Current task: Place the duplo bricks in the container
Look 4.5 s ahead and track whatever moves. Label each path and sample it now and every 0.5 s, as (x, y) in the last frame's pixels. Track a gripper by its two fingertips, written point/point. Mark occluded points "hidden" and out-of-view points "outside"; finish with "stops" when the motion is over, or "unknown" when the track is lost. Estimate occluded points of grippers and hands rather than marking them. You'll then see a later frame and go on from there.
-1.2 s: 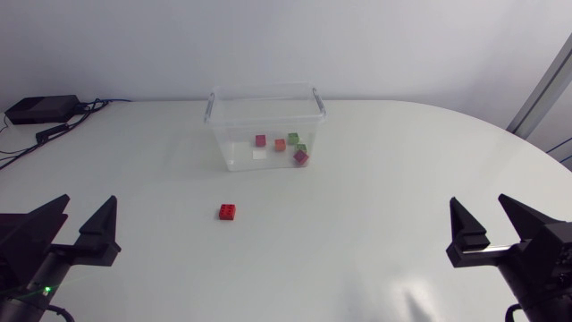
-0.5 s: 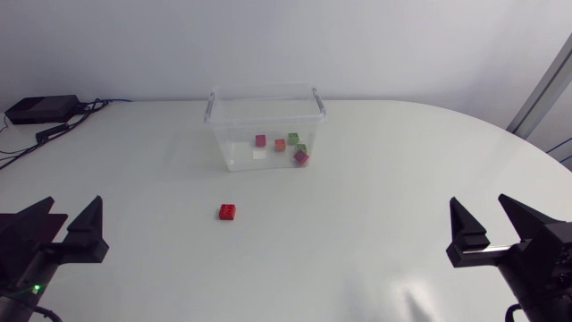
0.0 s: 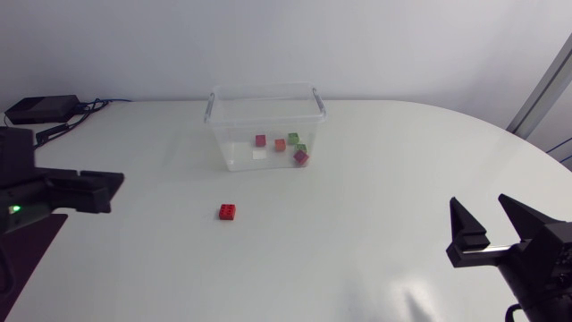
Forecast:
red duplo brick: (227, 212) (227, 212) (227, 212) (227, 212) (221, 208) (223, 172) (235, 134) (245, 162) stops
robot's left gripper: (81, 179)/(130, 183) (164, 213)/(203, 223) (207, 205)/(242, 211) (213, 210)/(243, 215) (219, 213)/(230, 215) (213, 111)/(228, 111) (210, 85)/(243, 84) (139, 39)/(188, 39) (51, 85)/(115, 90) (57, 161)/(114, 167)

